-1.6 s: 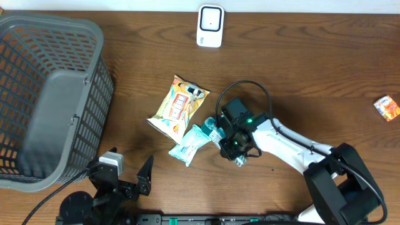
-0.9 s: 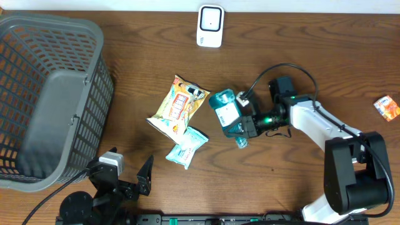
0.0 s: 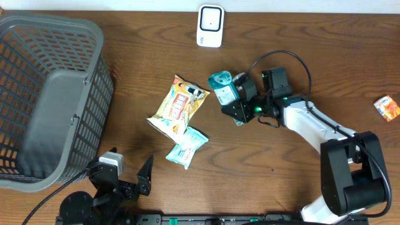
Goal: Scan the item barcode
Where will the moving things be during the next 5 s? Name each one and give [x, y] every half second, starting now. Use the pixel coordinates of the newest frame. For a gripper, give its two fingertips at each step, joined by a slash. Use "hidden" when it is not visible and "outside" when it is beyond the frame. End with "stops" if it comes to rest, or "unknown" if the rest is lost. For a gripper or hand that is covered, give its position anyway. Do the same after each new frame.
teal mouthwash bottle: [226, 95] [217, 64] [209, 32] [208, 21] [238, 13] [279, 14] [353, 51] [380, 83] [386, 88] stops
robot's right gripper: [224, 109]/[228, 106] [219, 72]/[225, 67] [222, 37]/[228, 32] [221, 25]/[226, 20] [229, 26]/[234, 20] [303, 16]/[311, 12] [355, 71]/[363, 71] [365, 82]/[390, 90] [319, 28]/[341, 45] [209, 77]/[233, 93] [189, 130]/[216, 135]

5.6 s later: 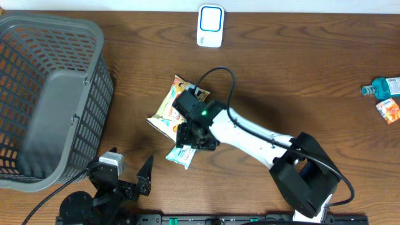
light blue wipes pack: [187, 148] [192, 151] [206, 139] [215, 138] [217, 140] [217, 138] [218, 136] [224, 133] [235, 136] [239, 140] [233, 137]
robot's right gripper: [179, 146]/[199, 148] [191, 154]/[191, 154] [211, 144]/[211, 144] [216, 135]/[216, 135] [218, 144]/[218, 144] [215, 137]/[215, 137] [215, 137]/[215, 137] [221, 132]/[221, 132] [235, 132]/[235, 132] [235, 136]/[235, 136] [231, 133]/[231, 133]

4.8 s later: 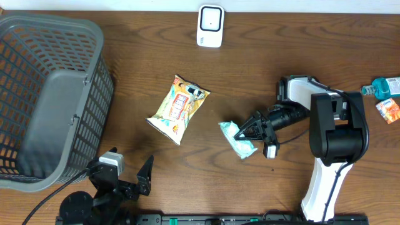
light blue wipes pack: [238, 139] [224, 134] [216, 133] [201, 99] [202, 57] [206, 34] [200, 30] [200, 31] [214, 38] [246, 58] [333, 83]
robot's right gripper: [235, 136]/[235, 136] [225, 135]/[225, 135] [216, 133]/[216, 133] [198, 98]/[198, 98] [204, 59]/[204, 59] [205, 31]/[205, 31] [199, 32]/[199, 32] [201, 31]/[201, 31] [207, 45]/[207, 45] [256, 56]/[256, 56] [348, 81]/[348, 81]

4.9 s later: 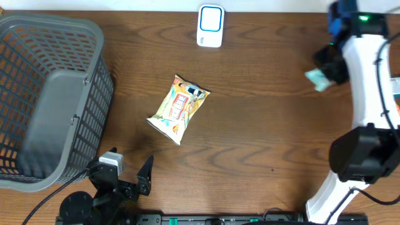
light blue wipes pack: [322, 77] [377, 107] [389, 128] [390, 141] stops
robot's right gripper: [325, 74]/[325, 74] [385, 106]/[385, 106] [399, 123]/outside [380, 88]/[378, 119] [364, 47]/[369, 77] [340, 35]/[368, 52] [324, 33]/[352, 49] [312, 38]/[338, 53] [219, 75]/[247, 80] [172, 106]/[192, 114] [182, 122]/[182, 122]

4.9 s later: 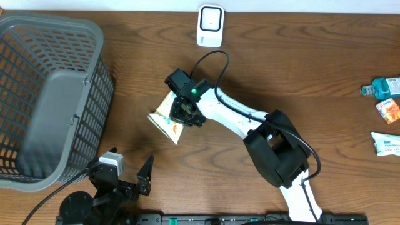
yellow snack bag: [178, 110] [201, 108] [221, 106] [218, 107] [222, 105] [224, 107] [211, 105] [195, 102] [196, 101] [196, 101] [189, 62]
robot's right gripper: [180, 122]/[181, 122] [207, 118]/[207, 118] [216, 115]/[239, 109] [189, 99]/[217, 96] [202, 101]/[226, 105] [222, 118]/[223, 118] [203, 126]/[203, 126] [196, 113]/[196, 113] [195, 109]/[195, 109] [198, 110]/[198, 110] [194, 71]/[194, 71]

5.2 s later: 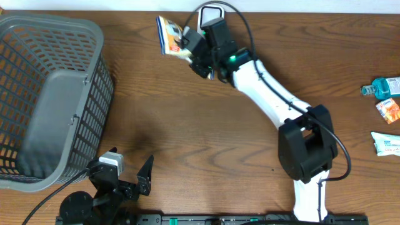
yellow snack bag: [186, 47] [191, 19] hidden hidden hidden [364, 58] stops
robot's right gripper: [190, 52]/[190, 52] [195, 28]/[195, 28] [193, 24]/[193, 24] [242, 30]/[242, 30] [340, 34]/[340, 34] [360, 58]/[370, 61] [344, 15]/[371, 29] [290, 10]/[319, 19] [278, 18]/[319, 18] [272, 78]/[319, 70] [266, 111]/[313, 98]

